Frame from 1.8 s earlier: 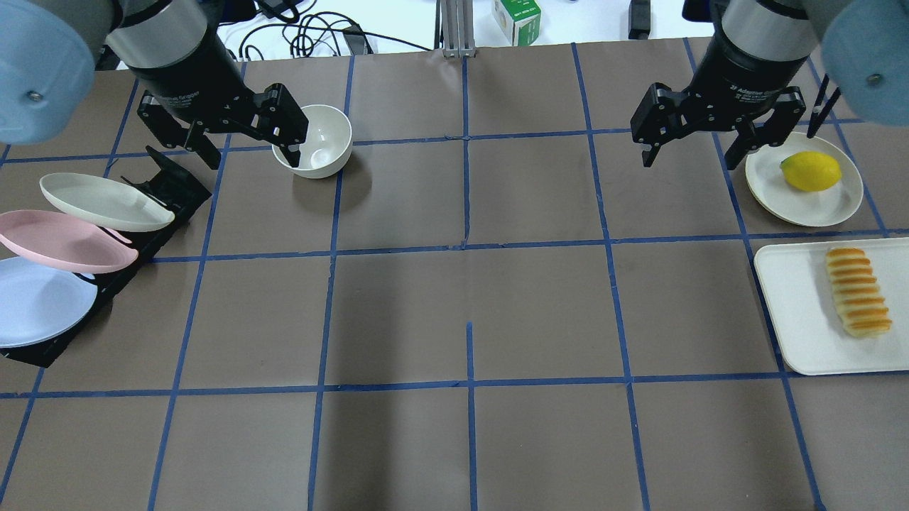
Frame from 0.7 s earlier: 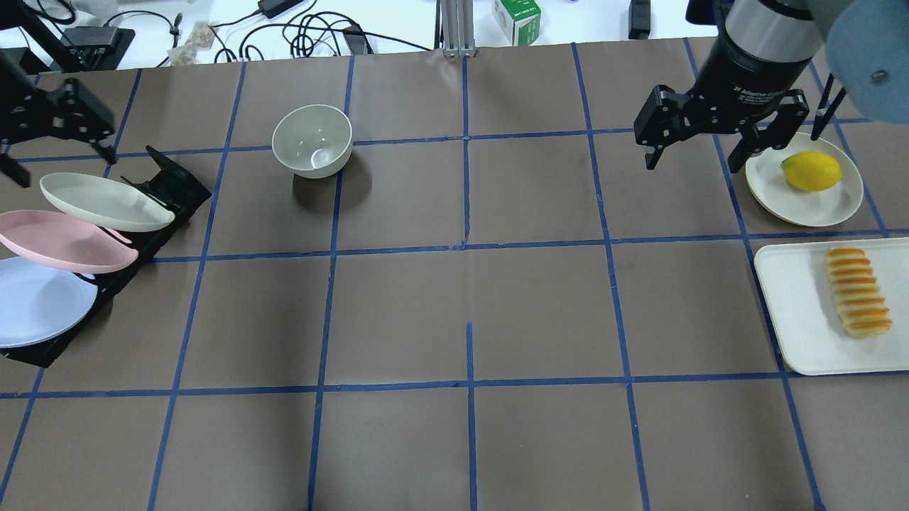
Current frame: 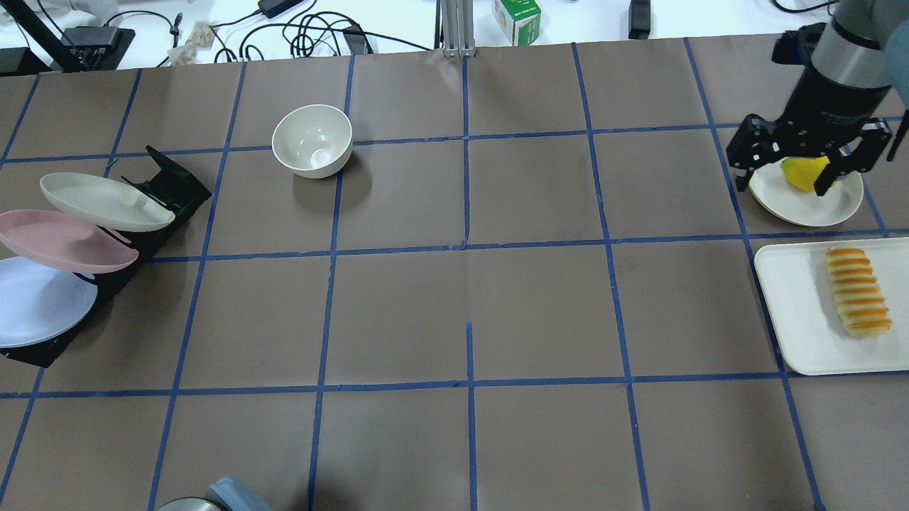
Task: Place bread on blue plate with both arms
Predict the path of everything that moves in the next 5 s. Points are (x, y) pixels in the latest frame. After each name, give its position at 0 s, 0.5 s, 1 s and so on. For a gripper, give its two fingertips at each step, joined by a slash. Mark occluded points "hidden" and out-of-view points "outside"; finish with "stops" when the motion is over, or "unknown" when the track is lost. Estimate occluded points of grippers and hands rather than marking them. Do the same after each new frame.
blue plate: (28, 302) (28, 302) (28, 302) (28, 302) (28, 302) (28, 302) (25, 302) (16, 300) (8, 297) (13, 298) (27, 301)
striped bread loaf: (858, 291) (858, 291) (858, 291) (858, 291) (858, 291) (859, 288) (851, 268) (828, 226) (804, 184) (772, 163) (733, 157)
robot's right gripper: (744, 189)/(817, 193) (828, 224)/(894, 223) (855, 248)/outside (844, 266)/(901, 271) (832, 278)/(886, 283) (830, 288)/(868, 293) (860, 265)/(870, 266) (851, 228)/(862, 228) (811, 178)/(820, 179) (740, 154)/(749, 154) (721, 152)/(730, 152)

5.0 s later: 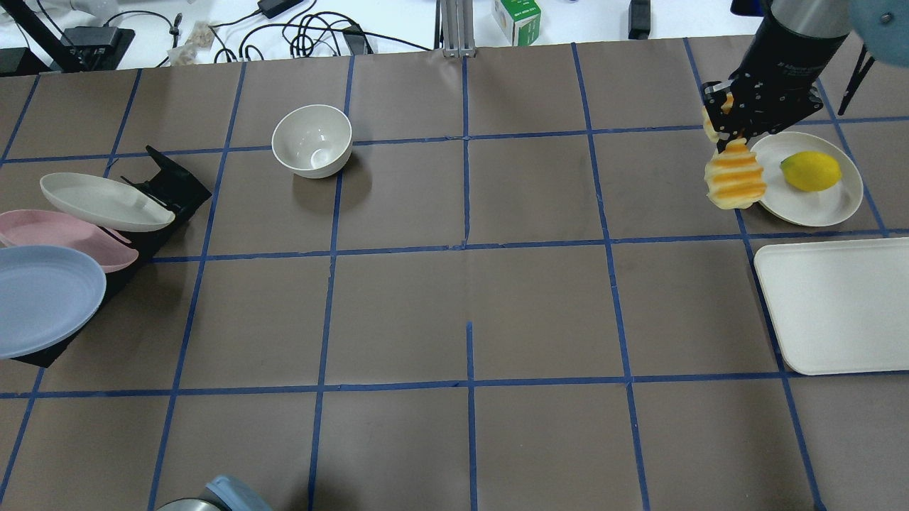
blue plate: (28, 301) (182, 269) (326, 240) (433, 228) (460, 250) stops
striped bread loaf: (730, 156) (730, 157) (730, 158) (729, 157) (702, 158) (631, 169) (559, 193) (487, 218) (456, 250) (456, 268) (453, 267)
robot's left gripper: outside (100, 288)/(100, 288) (281, 253)/(281, 253) (382, 246)/(382, 246) (408, 271)/(408, 271) (409, 270)/(413, 267) (351, 242)/(392, 224) (279, 184)/(341, 177) (223, 160)/(295, 159) (216, 168)/(288, 165) (216, 169)/(288, 167)
robot's right gripper: (721, 152)/(730, 152) (720, 154)/(729, 154) (720, 152)/(729, 153) (720, 152)/(729, 152) (701, 152)/(710, 153) (618, 158)/(627, 159) (538, 170)/(546, 171) (476, 200)/(483, 201) (451, 239)/(458, 239) (452, 261)/(460, 261) (438, 253)/(467, 254)

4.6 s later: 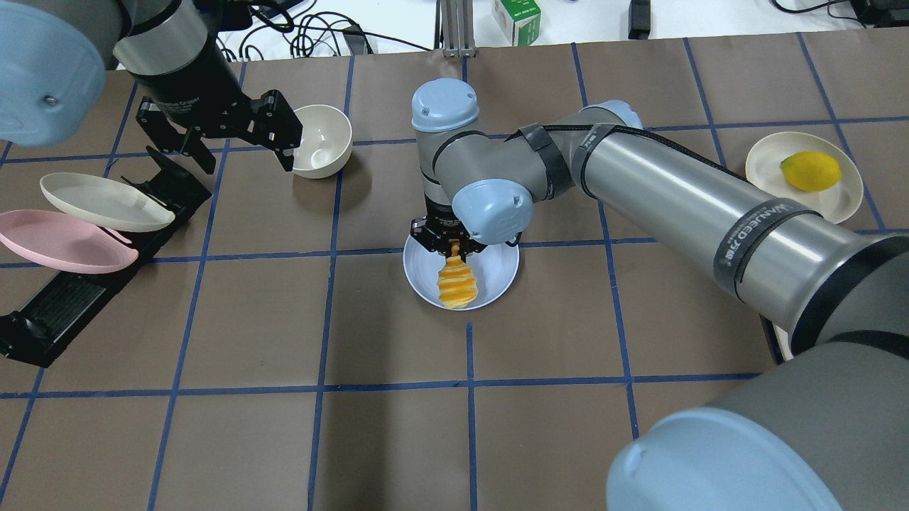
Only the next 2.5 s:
robot's left gripper: (216, 169)/(288, 166) (215, 170)/(288, 168) (208, 173)/(282, 175) (218, 164)/(290, 165) (213, 168)/(286, 167) (193, 163)/(269, 163)
robot's right gripper: (451, 262)/(461, 262) (433, 251)/(472, 252) (442, 221)/(495, 223) (532, 162)/(593, 167) (623, 136)/(696, 142) (642, 143)/(722, 149)

